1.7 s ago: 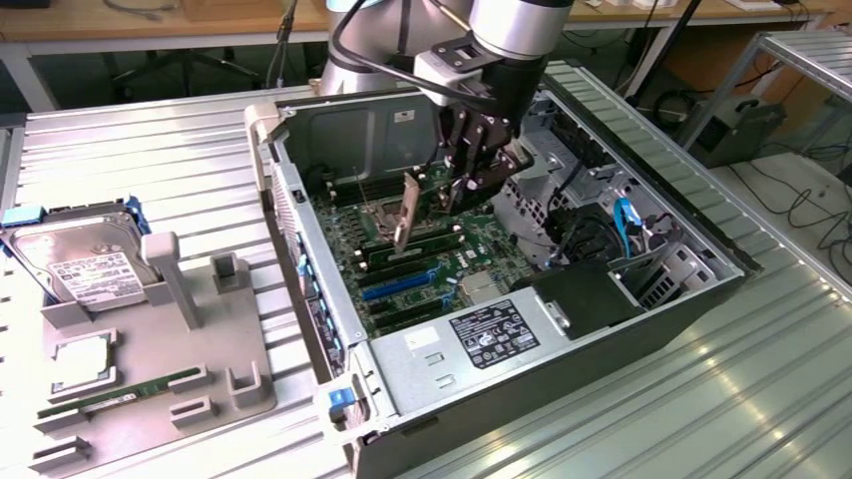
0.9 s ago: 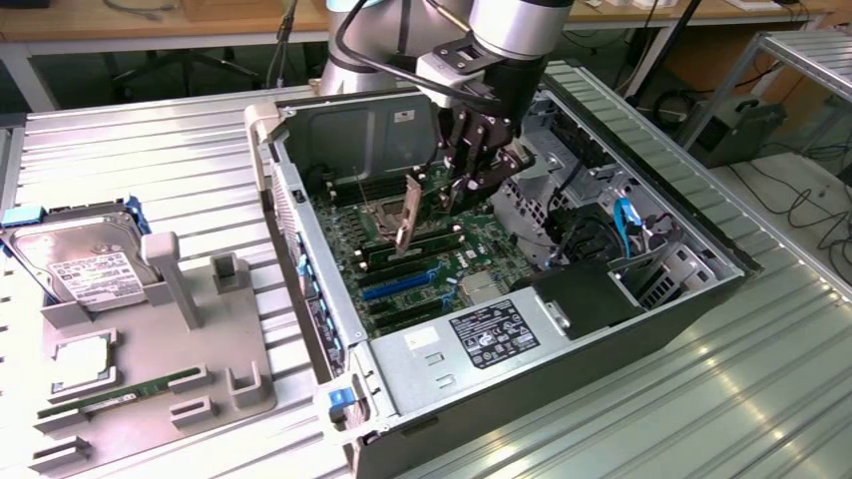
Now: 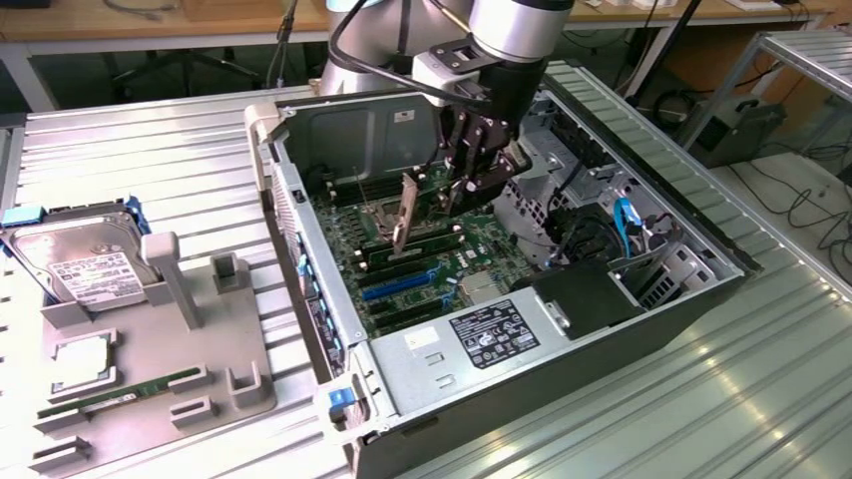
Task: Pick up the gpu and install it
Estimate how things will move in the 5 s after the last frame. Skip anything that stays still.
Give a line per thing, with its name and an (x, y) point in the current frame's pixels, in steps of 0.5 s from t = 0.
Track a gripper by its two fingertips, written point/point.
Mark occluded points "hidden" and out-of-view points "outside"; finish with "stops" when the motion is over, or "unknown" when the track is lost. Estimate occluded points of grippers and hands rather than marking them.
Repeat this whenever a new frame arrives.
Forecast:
black graphics card with metal bracket: (457, 200) (458, 201) (459, 203) (462, 206) (464, 211) (464, 213) (462, 215) (460, 217) (458, 218) stops
gripper: (453, 187)/(462, 197) (454, 189)/(463, 199) (456, 193)/(465, 203) (459, 197)/(468, 207) (460, 202)/(469, 212) (459, 203)/(468, 213) (458, 204)/(467, 215) (455, 206)/(464, 216) (453, 208)/(462, 218) stops

